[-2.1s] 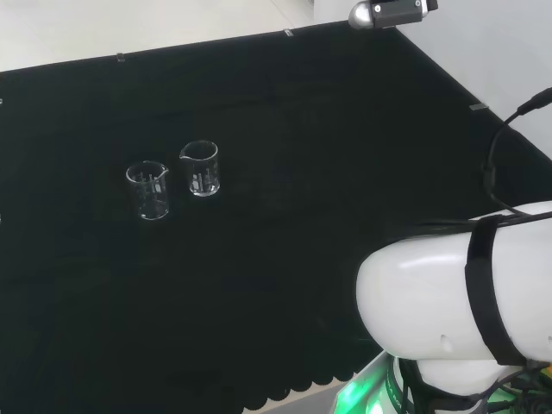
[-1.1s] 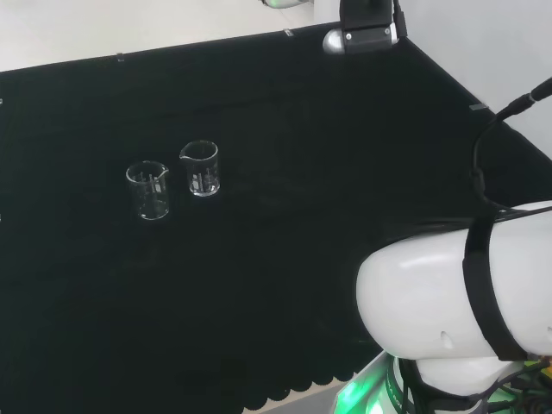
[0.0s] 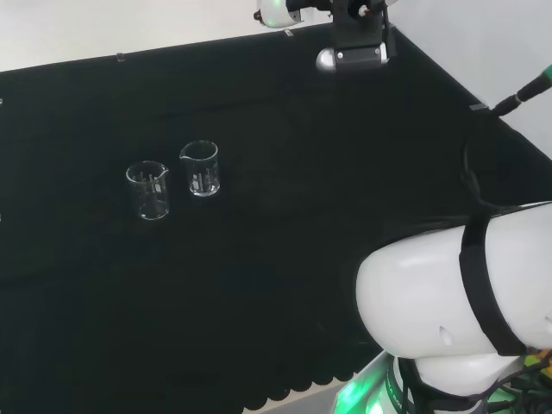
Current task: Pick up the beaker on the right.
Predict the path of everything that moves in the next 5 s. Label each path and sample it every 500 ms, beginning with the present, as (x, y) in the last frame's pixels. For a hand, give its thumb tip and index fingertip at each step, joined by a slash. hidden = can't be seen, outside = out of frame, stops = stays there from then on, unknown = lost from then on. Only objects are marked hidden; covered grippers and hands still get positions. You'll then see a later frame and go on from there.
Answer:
black and white robot hand: outside (262, 20)/(278, 0) (257, 49)/(269, 16) (252, 78)/(260, 33) (246, 94)/(250, 49) (241, 111)/(239, 66) (233, 124)/(228, 79) (228, 135)/(219, 91) (226, 143)/(215, 101) (226, 149)/(215, 108) (223, 154)/(211, 113)

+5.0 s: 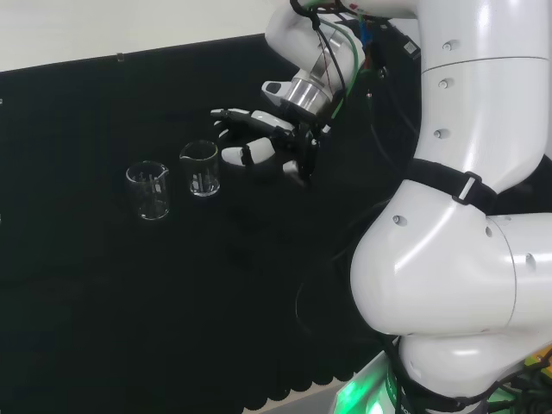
black and white robot hand: (223, 154)/(211, 113) (216, 161)/(203, 123) (215, 163)/(202, 126) (211, 164)/(196, 128) (209, 165)/(190, 130) (206, 167)/(188, 134) (203, 169)/(186, 138) (201, 171)/(185, 141) (200, 172)/(184, 143) (198, 172)/(183, 145) (196, 174)/(182, 147)

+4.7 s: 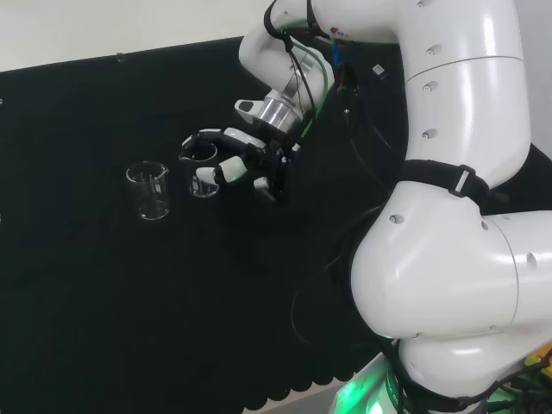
black and white robot hand: (198, 173)/(183, 146) (196, 174)/(181, 148) (194, 176)/(180, 149) (193, 176)/(180, 149) (194, 175)/(182, 146) (194, 175)/(183, 146) (194, 176)/(183, 147) (192, 176)/(180, 148) (187, 180)/(187, 157) (188, 176)/(190, 152) (191, 170)/(191, 145)

